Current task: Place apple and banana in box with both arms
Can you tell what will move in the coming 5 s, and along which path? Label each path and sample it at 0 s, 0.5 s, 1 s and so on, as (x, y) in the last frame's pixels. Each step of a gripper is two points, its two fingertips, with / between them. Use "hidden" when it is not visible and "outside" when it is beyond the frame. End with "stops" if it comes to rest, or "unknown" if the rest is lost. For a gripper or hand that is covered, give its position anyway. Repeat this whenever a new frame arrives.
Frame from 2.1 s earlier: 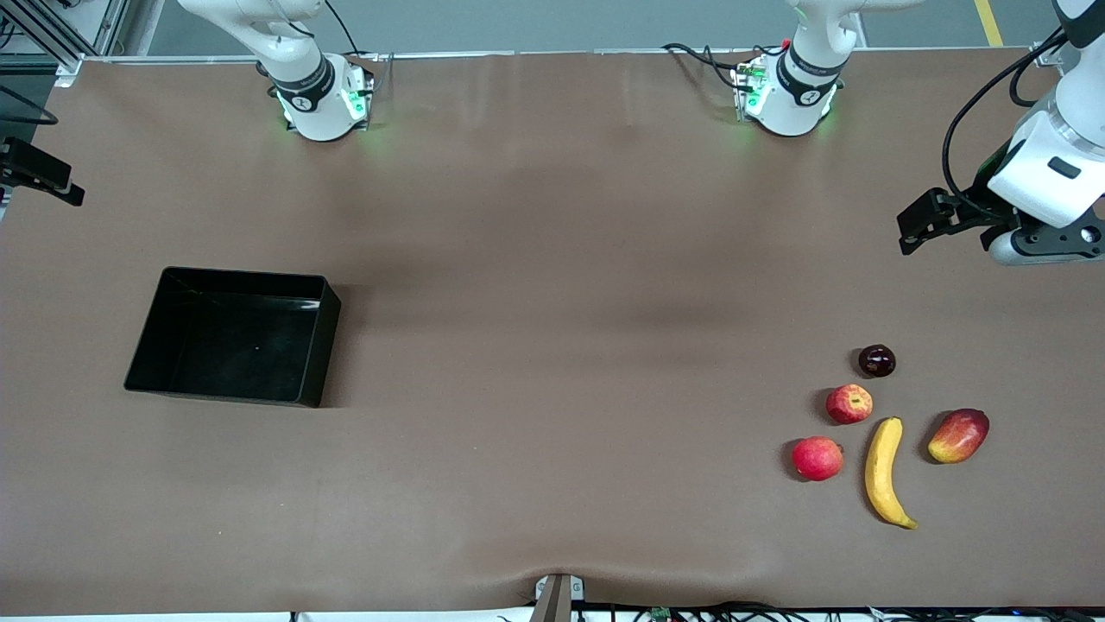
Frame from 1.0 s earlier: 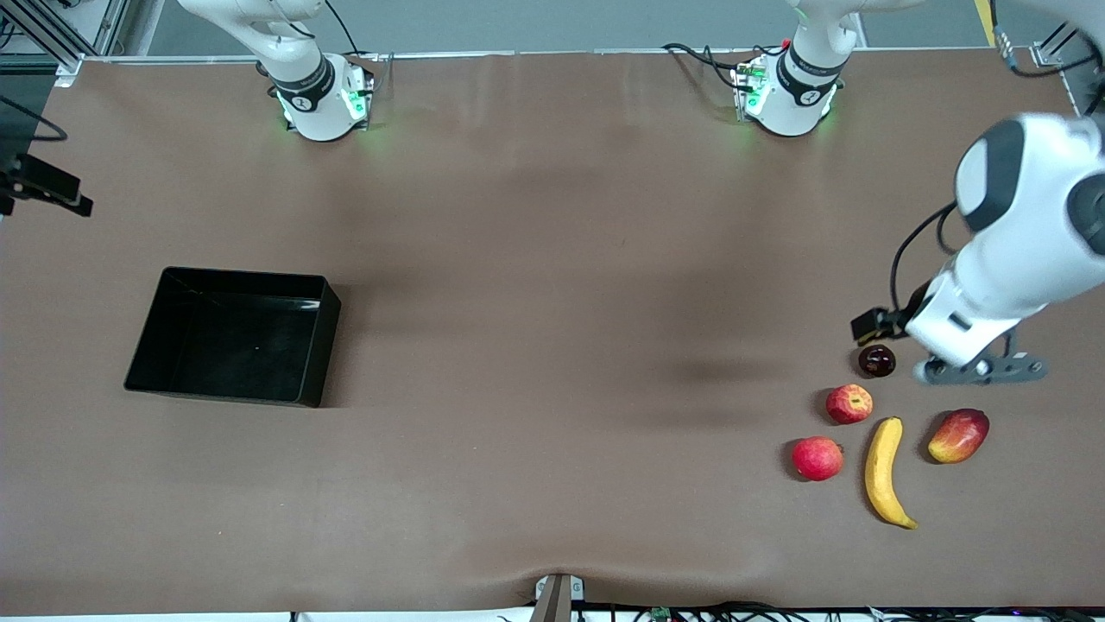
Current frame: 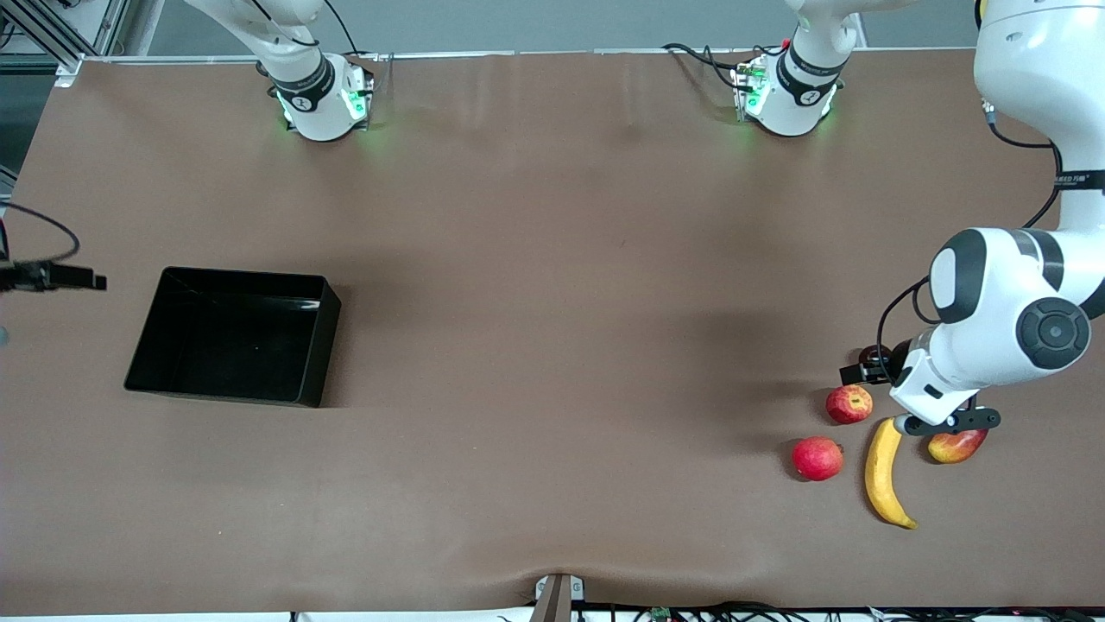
black box: (233, 337) (233, 337) (233, 337) (234, 337) (259, 327) (285, 316) (342, 315) (434, 322) (527, 330) (587, 333) (603, 333)
red-yellow apple: (850, 404) (850, 404) (850, 404) (850, 404) (850, 404) (850, 404) (849, 404) (848, 403) (847, 401) (817, 393) (738, 368)
robot's left gripper: (847, 380)/(900, 374) (842, 385)/(891, 379) (845, 392)/(892, 384) (843, 389)/(890, 390) (838, 397)/(886, 406) (830, 399)/(878, 410) (834, 400)/(867, 408) (840, 405)/(875, 413) (839, 399)/(877, 407) (820, 390)/(859, 396) (720, 364)/(758, 366)
robot's right gripper: (45, 286)/(102, 284) (92, 331)/(140, 329) (119, 323)/(155, 323) (145, 320)/(153, 320) (151, 317)/(154, 316) (182, 308)/(184, 307) (256, 309)/(259, 309) (337, 312)/(340, 311) (448, 312)/(451, 312) (514, 308)/(517, 309) (476, 320)/(514, 322)

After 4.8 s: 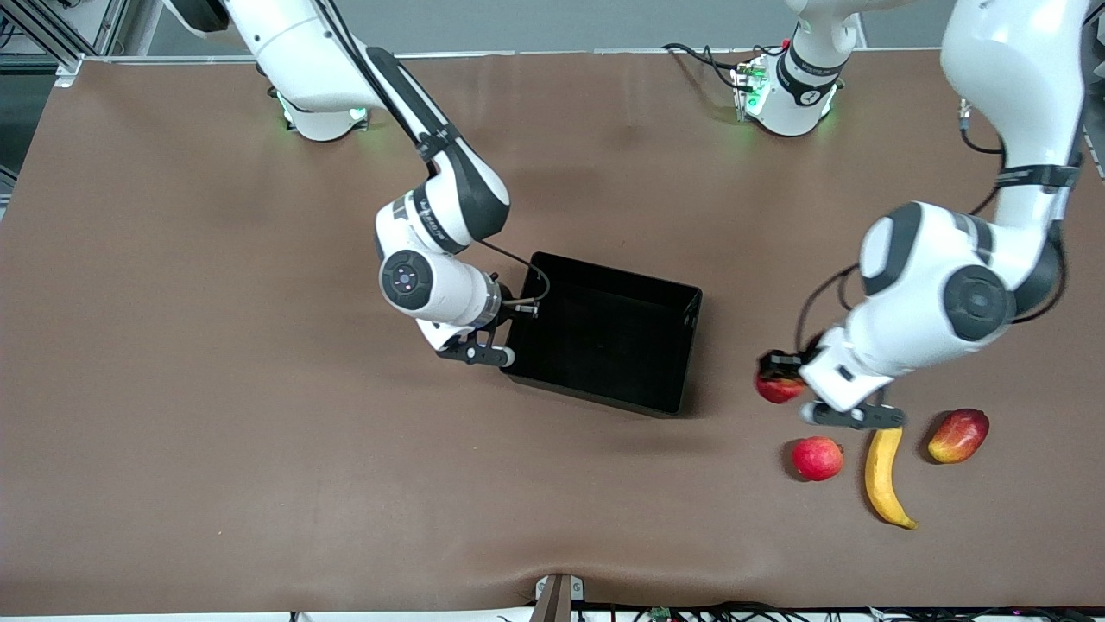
red-yellow apple: (780, 382) (680, 349) hidden hidden hidden (641, 321) stops
robot's left gripper: (763, 377)/(800, 380) (651, 338)/(688, 342) (625, 330)/(660, 334) (622, 318)/(654, 322) (617, 322)/(662, 327) (696, 372)/(751, 374) (815, 416)/(868, 424) (852, 445)/(904, 456) (853, 462)/(902, 473) (866, 469)/(893, 476) (889, 471)/(909, 477)
robot's right gripper: (510, 313)/(532, 315) (385, 331)/(439, 338) (261, 310)/(318, 324) (184, 272)/(242, 280) (88, 226)/(149, 228) (43, 200)/(111, 204) (39, 204)/(109, 206) (24, 205)/(96, 203) stops

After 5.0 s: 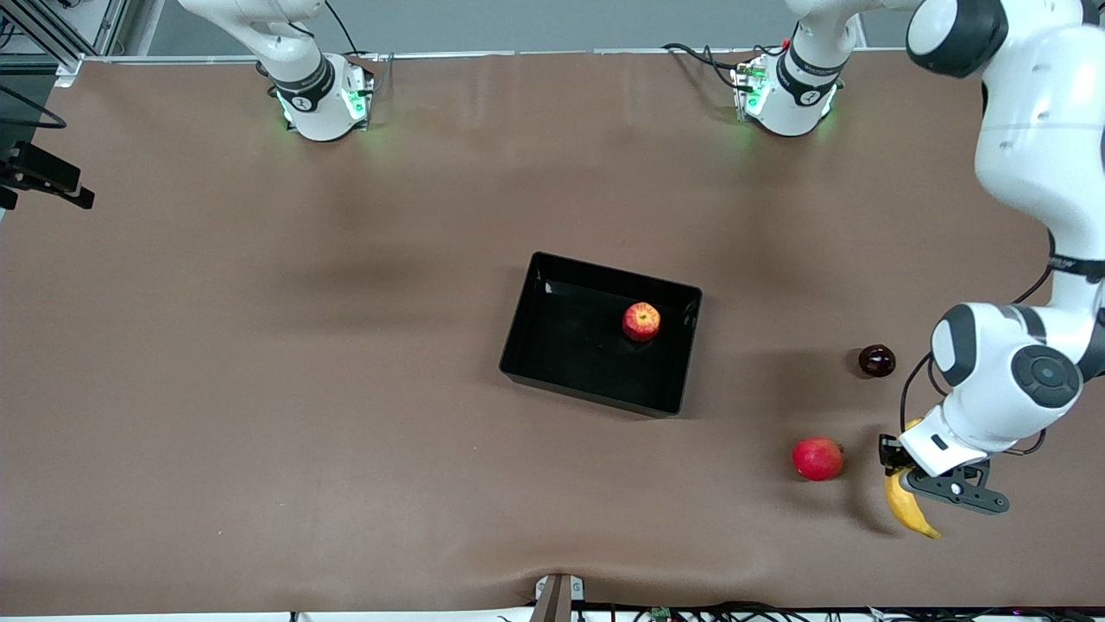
yellow banana: (906, 480) (872, 452) (769, 407) (672, 354) (623, 335) (600, 327) (589, 334) (575, 337) stops
robot's left gripper: (889, 472)/(910, 478) (862, 447)/(884, 453) (739, 397)/(760, 401) (645, 348)/(665, 350) (603, 331)/(621, 334) (584, 320)/(601, 324) (572, 323)/(589, 328) (560, 327)/(576, 332) (551, 326)/(572, 334) (561, 345)/(609, 357) (702, 343)/(768, 340)

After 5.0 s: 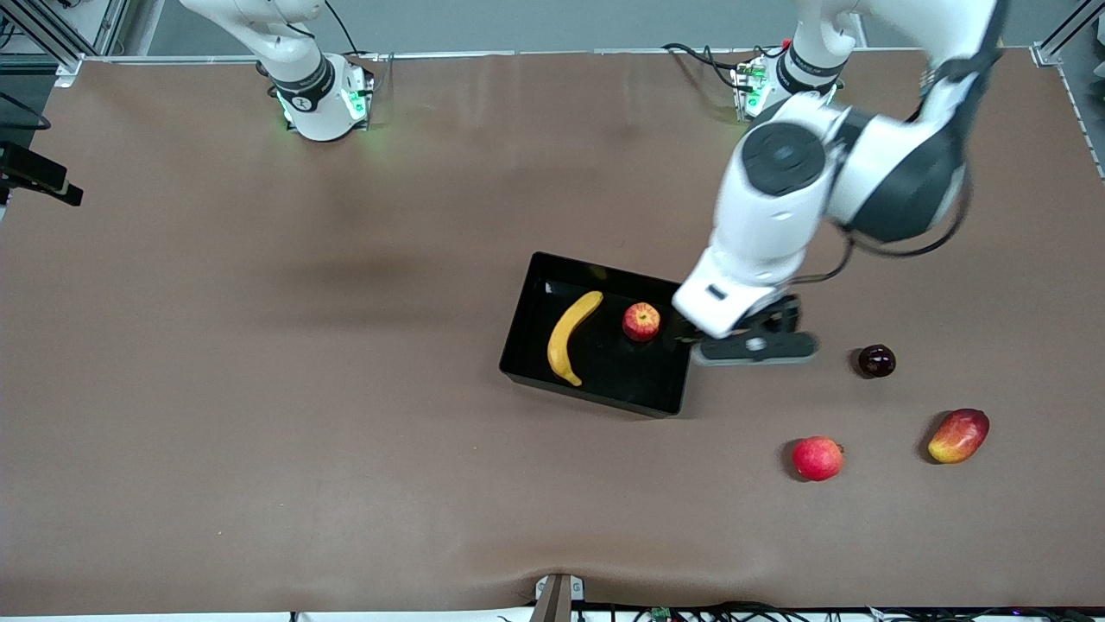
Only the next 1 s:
robot's left gripper: (694, 345)/(758, 343) (810, 312)/(881, 303) (861, 267)/(940, 266)

